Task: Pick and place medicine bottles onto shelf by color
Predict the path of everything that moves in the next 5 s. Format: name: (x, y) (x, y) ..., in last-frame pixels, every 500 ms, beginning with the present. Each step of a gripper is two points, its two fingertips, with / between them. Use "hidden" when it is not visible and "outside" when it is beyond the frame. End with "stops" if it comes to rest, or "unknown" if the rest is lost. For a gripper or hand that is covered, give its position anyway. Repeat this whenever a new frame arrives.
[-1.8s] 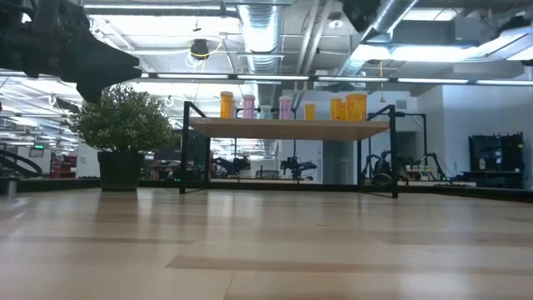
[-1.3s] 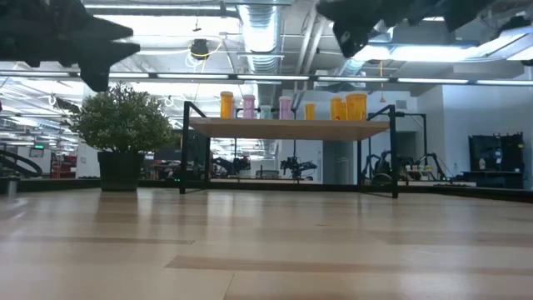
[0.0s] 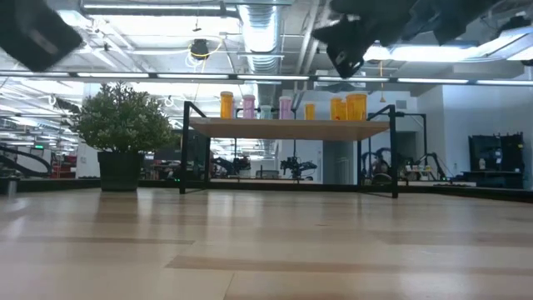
tall translucent green medicine bottle: hidden hidden hidden hidden hidden (215, 66) (260, 65) (306, 63) (307, 82) (309, 101) (310, 106)
robot's left gripper: (20, 40)/outside outside outside outside outside (247, 44)/(246, 38) (268, 48)/(270, 45) (297, 60)/(299, 57) (308, 89)/(311, 88) (301, 102)/(304, 101) (305, 109)/(308, 108)
robot's right gripper: (335, 11)/(319, 39) outside outside outside outside outside outside outside outside stops

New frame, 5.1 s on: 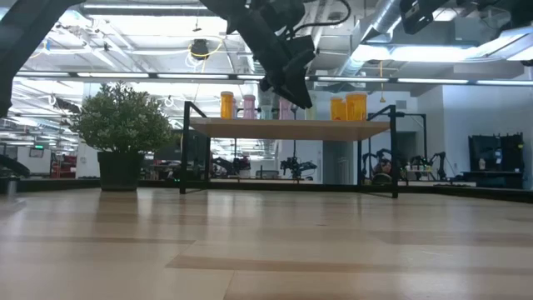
robot's left gripper: (305, 109)/(308, 109) (304, 112)/(307, 112) (305, 91)/(311, 90) (290, 55)/(294, 52) outside outside outside (128, 11)/(128, 11) (119, 24)/(119, 24) (88, 4)/(88, 4) (71, 17)/(71, 17)
robot's right gripper: outside outside outside outside outside outside/(395, 6) outside (467, 34)/(440, 50) (465, 62)/(438, 75) stops

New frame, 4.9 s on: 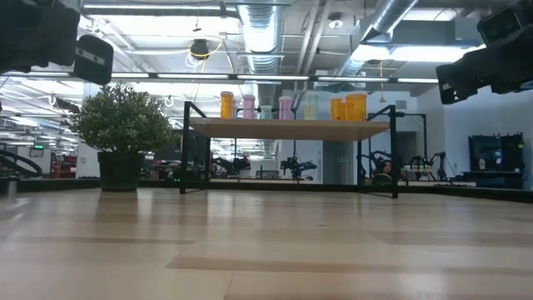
robot's left gripper: (75, 19)/(75, 19) (59, 1)/(59, 1) outside outside (57, 13)/(57, 13) (84, 30)/(84, 30) (92, 36)/(92, 36) stops
robot's right gripper: (464, 61)/(438, 74) (464, 61)/(438, 74) (446, 69)/(427, 80) (438, 74)/(437, 74) (441, 72)/(436, 75) stops

